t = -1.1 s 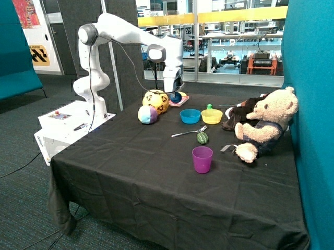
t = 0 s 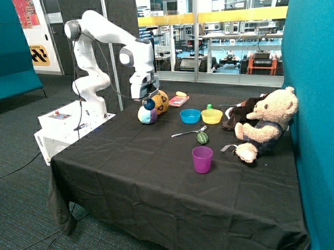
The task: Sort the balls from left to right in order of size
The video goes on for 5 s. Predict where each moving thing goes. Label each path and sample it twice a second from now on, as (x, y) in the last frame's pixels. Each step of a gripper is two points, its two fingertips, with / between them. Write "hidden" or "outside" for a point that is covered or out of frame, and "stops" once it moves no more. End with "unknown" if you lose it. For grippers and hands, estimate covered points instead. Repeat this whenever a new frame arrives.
small blue ball: (149, 104) (144, 110) (138, 116) (134, 121) (134, 124) (135, 126) stops
gripper: (148, 103)/(150, 102) (139, 109)/(140, 108) (133, 114)/(135, 113) (131, 120)/(133, 119) (131, 124)/(133, 122) (133, 124)/(134, 123) (132, 125)/(134, 124) (130, 126)/(136, 123) (130, 126)/(136, 122) (129, 123)/(136, 119) (128, 118)/(136, 113)

